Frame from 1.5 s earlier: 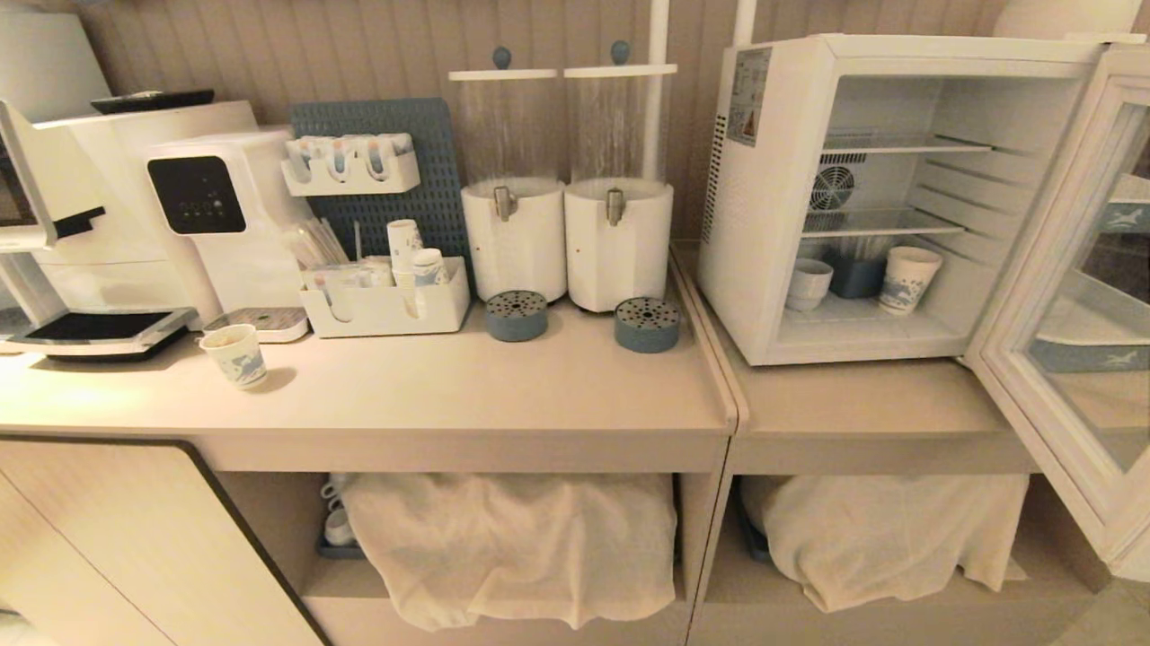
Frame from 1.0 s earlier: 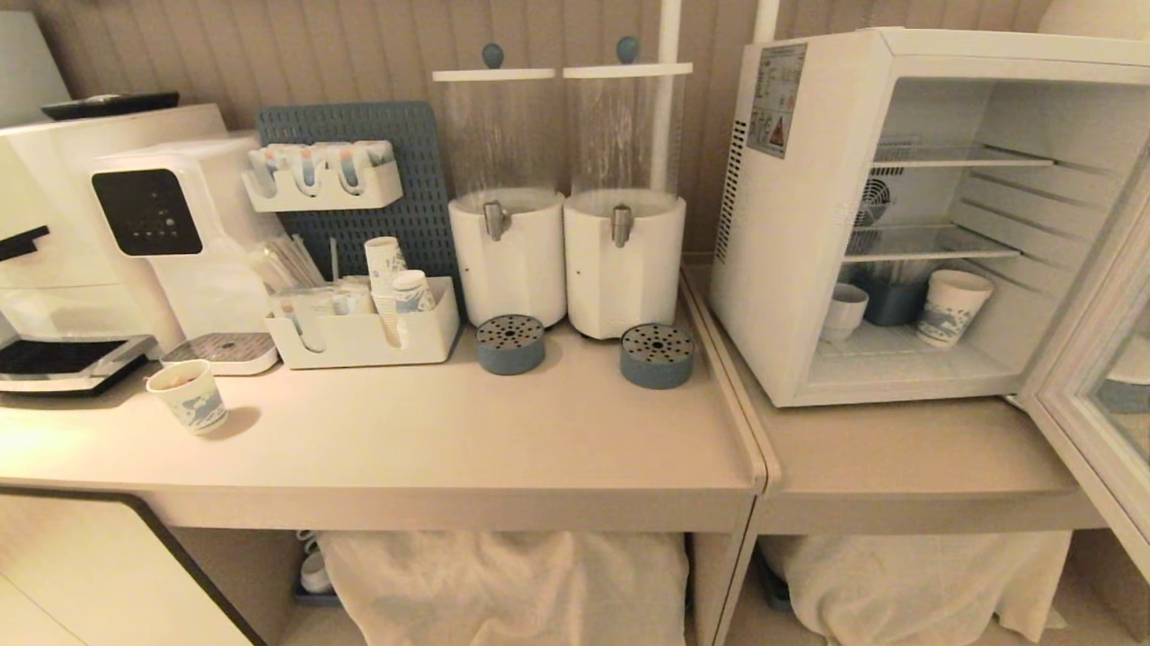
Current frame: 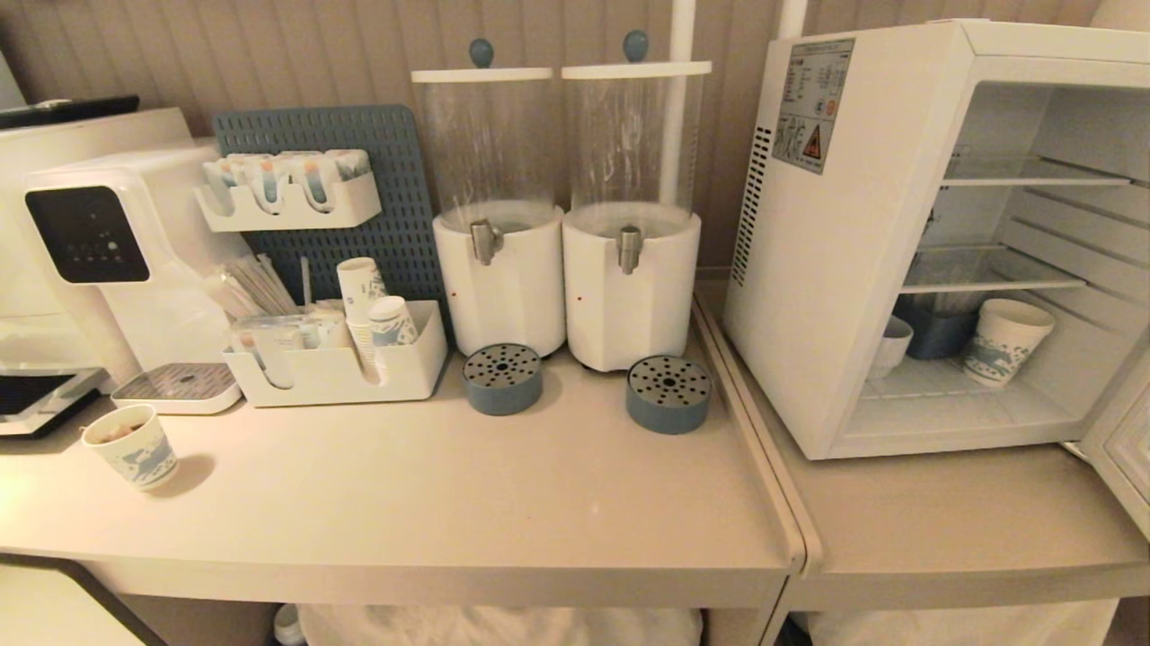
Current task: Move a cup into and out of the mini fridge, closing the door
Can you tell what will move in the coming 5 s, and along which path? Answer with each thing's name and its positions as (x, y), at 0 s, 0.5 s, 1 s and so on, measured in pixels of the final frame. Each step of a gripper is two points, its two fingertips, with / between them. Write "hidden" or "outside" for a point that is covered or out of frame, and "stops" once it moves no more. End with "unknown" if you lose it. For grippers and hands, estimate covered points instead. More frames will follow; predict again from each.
robot's right gripper: outside outside (1098, 217)/(1101, 217) (964, 349)/(965, 348) (945, 417)/(946, 417) (914, 406)/(927, 393) (881, 399)/(905, 375) (870, 382)/(898, 356) (867, 363)/(898, 336) (855, 358)/(886, 331) (845, 356)/(875, 330)

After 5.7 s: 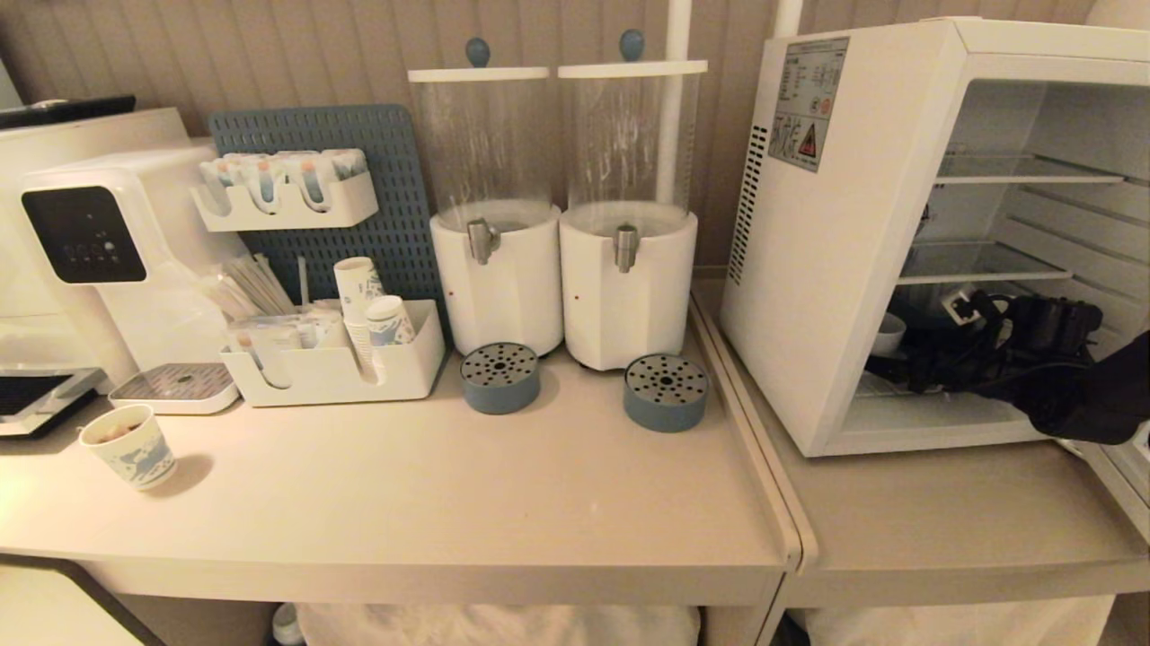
white ceramic cup: (877, 341) (879, 341) (882, 342) (892, 357) (912, 364) (945, 351) (955, 350) (1010, 349) hidden hidden hidden
robot's right gripper: (833, 352)/(862, 325) (831, 347)/(853, 327) (833, 352)/(854, 333) (840, 374)/(860, 354) (856, 387)/(883, 367) (892, 362)/(935, 355) (891, 354)/(945, 355) (932, 351)/(995, 357) (1013, 368)/(1081, 369) outside outside

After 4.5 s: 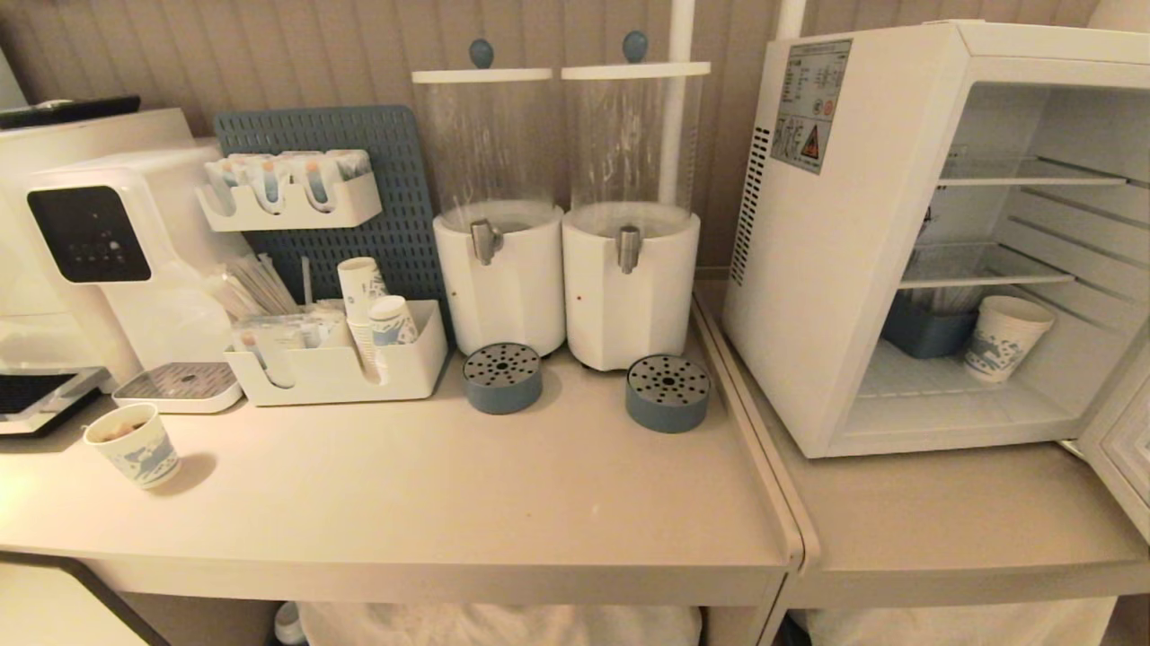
white ceramic cup: hidden hidden hidden hidden hidden hidden hidden hidden hidden (1139, 330) (1045, 358)
robot's right gripper: outside outside outside outside outside outside outside outside outside outside (978, 384)/(986, 358)

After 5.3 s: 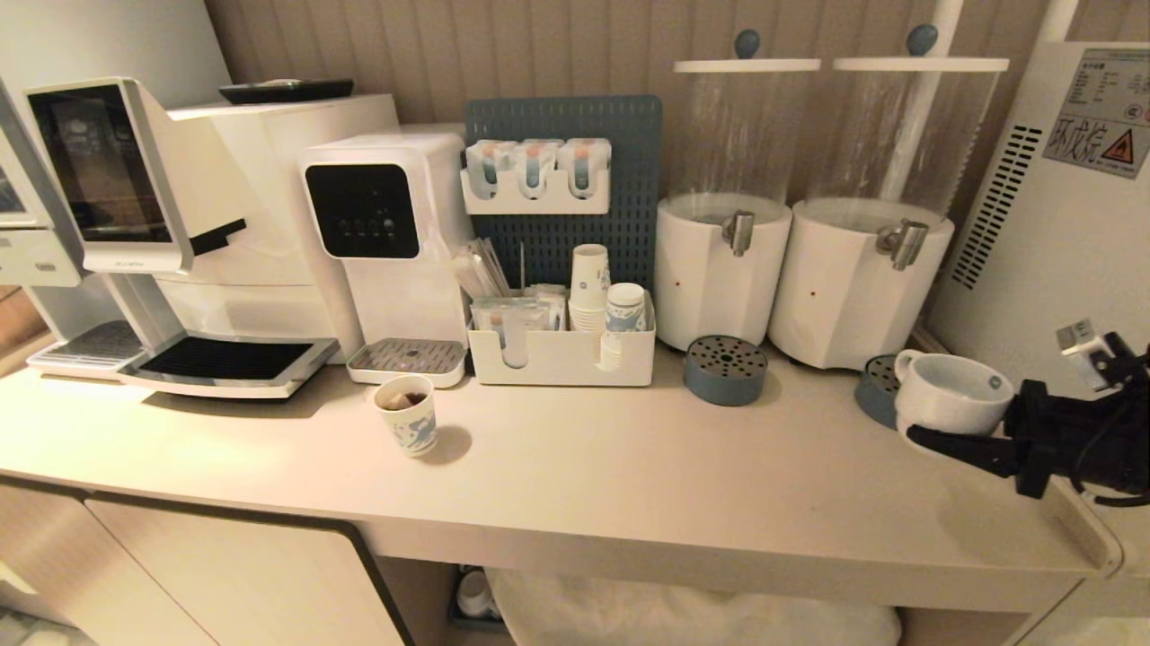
white ceramic cup: (949, 402) (873, 420) (852, 423) (847, 412) (843, 398) (844, 401) stops
robot's right gripper: (900, 430)/(908, 389) (827, 449)/(847, 409) (813, 447)/(832, 411) (807, 440)/(829, 408) (808, 433)/(836, 406) (810, 440)/(834, 418) (810, 443)/(834, 421) (808, 444)/(836, 419) (808, 446)/(841, 417) (835, 461)/(871, 427) (890, 462)/(916, 435)

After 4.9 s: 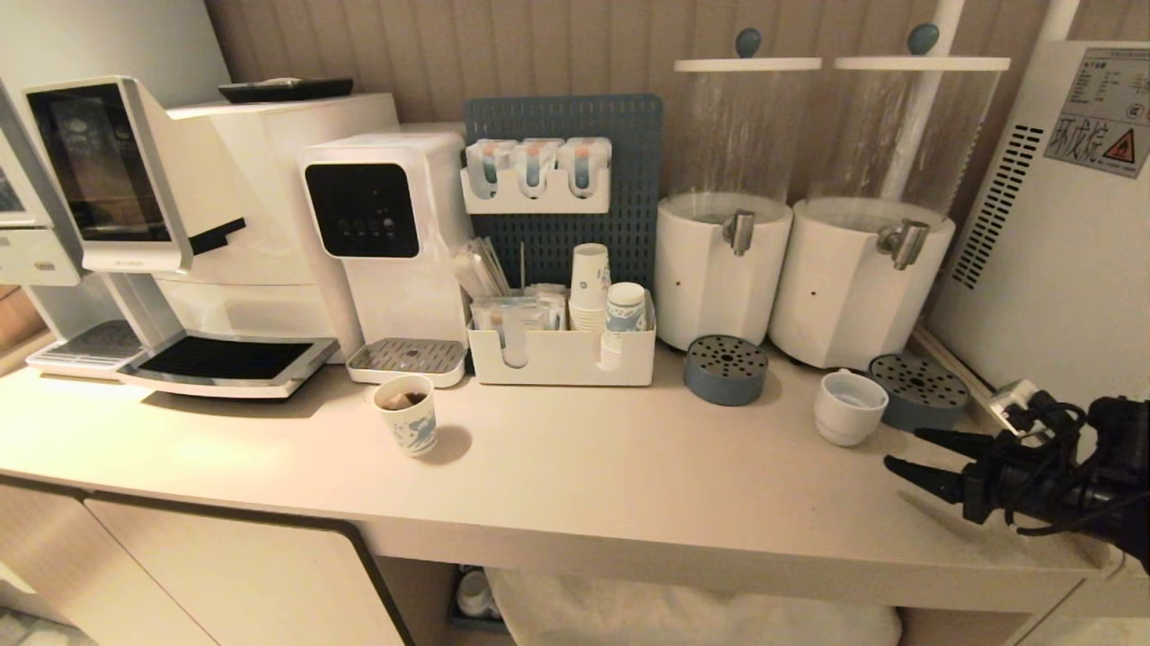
white ceramic cup: (848, 407) (848, 407) (848, 407) (848, 407) (848, 407) (844, 402) (828, 382) (800, 349) (771, 334) (713, 335) (637, 337)
white-framed glass fridge door: hidden hidden hidden hidden hidden hidden hidden hidden hidden (1123, 362) (1110, 341)
robot's right gripper: (880, 462)/(909, 432) (978, 449)/(979, 448) outside outside outside outside outside stops

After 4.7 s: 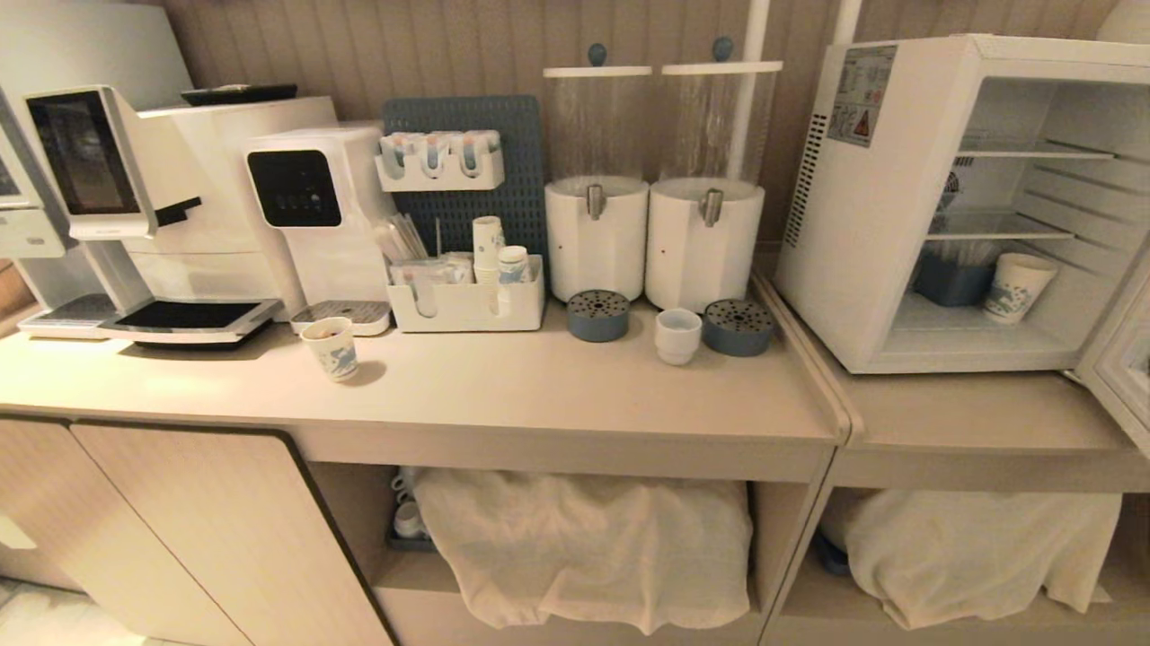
white ceramic cup: (677, 336) (602, 339) (525, 342) (452, 348) (389, 352) (351, 354) (329, 355) stops
white-framed glass fridge door: (1123, 362) (1098, 322) (1057, 301) (996, 293) (928, 293) (869, 296) (835, 298) (838, 298) (840, 298) (828, 298) (812, 298)
robot's right gripper: outside outside outside outside outside outside outside (1063, 316)/(1065, 316) (948, 311)/(946, 311) (839, 330)/(838, 330) (790, 320)/(790, 320)

